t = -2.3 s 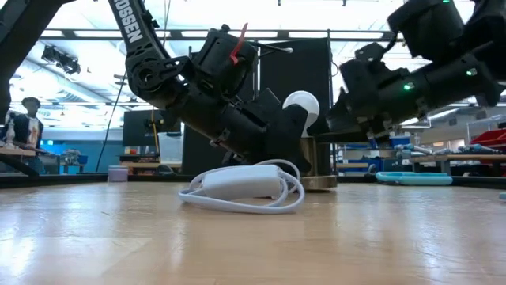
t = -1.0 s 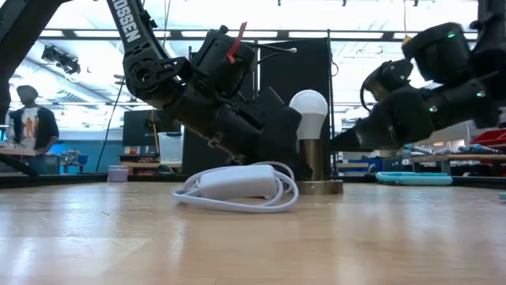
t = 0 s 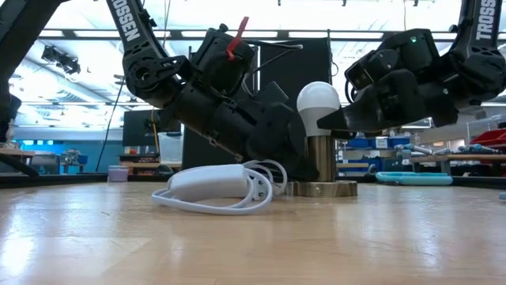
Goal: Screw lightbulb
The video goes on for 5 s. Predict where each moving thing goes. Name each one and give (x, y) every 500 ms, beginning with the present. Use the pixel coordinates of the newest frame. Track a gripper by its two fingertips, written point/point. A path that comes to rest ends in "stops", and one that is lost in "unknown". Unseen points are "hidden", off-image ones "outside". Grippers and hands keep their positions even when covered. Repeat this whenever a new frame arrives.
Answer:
white light bulb: (319, 107) (313, 109) (308, 110) stops
metal lamp base: (321, 171) (317, 171) (313, 170) stops
robot's left gripper: (307, 175)/(316, 173) (305, 176)/(315, 173) (300, 175)/(312, 172) (296, 174)/(310, 171) (296, 174)/(310, 172) (300, 175)/(312, 173) (299, 177)/(312, 175) (299, 178)/(312, 175) (292, 178)/(306, 176) (299, 178)/(311, 174) (299, 179)/(311, 175)
robot's right gripper: (319, 124)/(307, 131) (314, 129)/(308, 133) (310, 132)/(311, 137) (296, 136)/(304, 140) (300, 140)/(309, 141) (335, 159)/(328, 159) (322, 127)/(308, 137) (329, 124)/(313, 137) (355, 119)/(338, 132) (322, 127)/(312, 135) (334, 123)/(319, 133)

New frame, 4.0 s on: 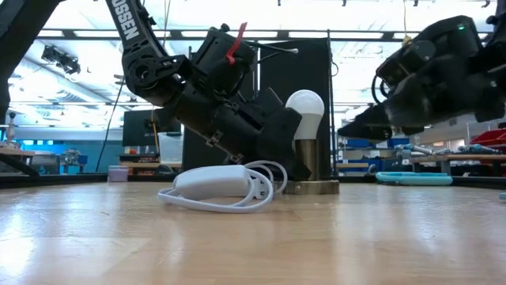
white power cord with switch: (220, 186) (219, 186) (218, 186) (217, 186) (216, 186) (216, 186) (216, 186) (216, 186) (216, 186) (215, 186) (209, 186)
robot's right gripper: (355, 119)/(338, 132) (322, 127)/(312, 135) (334, 123)/(319, 133) (344, 122)/(335, 131) (319, 133)/(308, 140) (314, 128)/(307, 132) (308, 131)/(307, 134) (300, 129)/(306, 133) (308, 135)/(313, 139) (320, 147)/(326, 153) (324, 173)/(329, 176)

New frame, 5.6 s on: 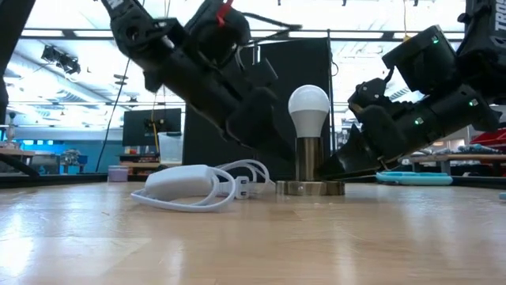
white light bulb: (308, 109) (312, 109) (312, 109) (312, 109) (314, 109) (322, 109) (324, 108) (317, 107) (314, 109) stops
metal lamp base: (310, 171) (314, 171) (314, 171) (314, 171) (316, 171) (324, 171) (325, 171) (320, 171) (315, 171) stops
robot's left gripper: (284, 150)/(294, 150) (251, 108)/(258, 107) (238, 121)/(244, 116) (238, 106)/(244, 101) (280, 128)/(290, 124) (304, 151)/(318, 150) (312, 149)/(326, 147) (312, 150)/(325, 149) (310, 150)/(321, 150) (307, 152)/(319, 151) (306, 155)/(318, 154)
robot's right gripper: (323, 179)/(329, 182) (330, 148)/(332, 154) (351, 129)/(351, 138) (367, 128)/(360, 137) (354, 109)/(352, 122) (343, 145)/(343, 153) (339, 154)/(335, 163) (334, 146)/(329, 156) (328, 146)/(325, 157) (327, 124)/(329, 136) (306, 126)/(317, 132)

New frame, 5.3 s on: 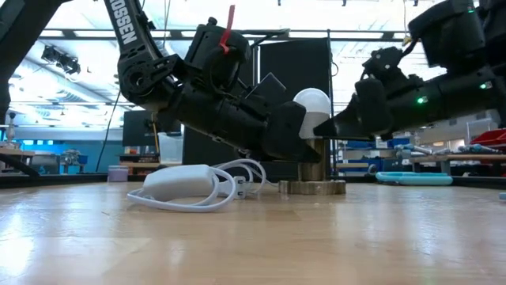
robot's right gripper: (315, 132)/(324, 135) (329, 130)/(333, 136) (312, 135)/(319, 141) (339, 142)/(350, 147) (305, 135)/(314, 139) (333, 136)/(343, 143) (313, 118)/(319, 127) (311, 124)/(316, 131) (303, 131)/(308, 137) stops

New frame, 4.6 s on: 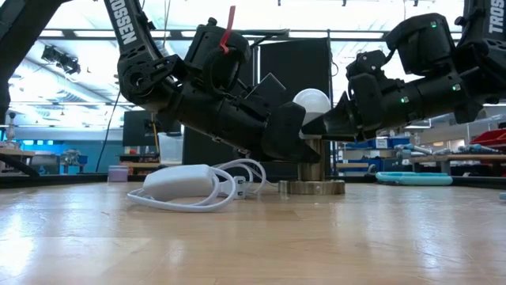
robot's left gripper: (305, 156)/(317, 155) (306, 157)/(318, 156) (313, 156)/(323, 156) (316, 154)/(326, 153) (316, 155)/(326, 153) (315, 155)/(325, 154) (314, 155)/(324, 153) (313, 155)/(324, 153) (312, 157)/(323, 155) (312, 157)/(323, 155) (316, 157)/(326, 155)
robot's right gripper: (303, 131)/(307, 135) (304, 132)/(304, 136) (313, 130)/(306, 135) (317, 126)/(304, 133) (322, 124)/(314, 135) (303, 128)/(316, 135) (308, 131)/(328, 135) (305, 136)/(323, 140) (303, 130)/(321, 134) (306, 131)/(320, 133) (312, 136)/(321, 139)

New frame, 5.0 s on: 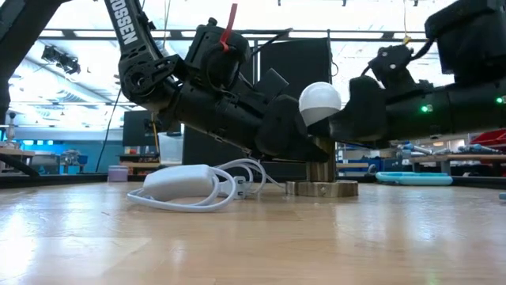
robot's right gripper: (312, 136)/(321, 139) (314, 145)/(312, 147) (320, 135)/(311, 141) (340, 139)/(330, 147) (338, 129)/(343, 137) (311, 129)/(325, 135) (301, 133)/(325, 137) (332, 125)/(356, 128) (316, 135)/(333, 142) (318, 133)/(338, 136) (329, 128)/(346, 137)

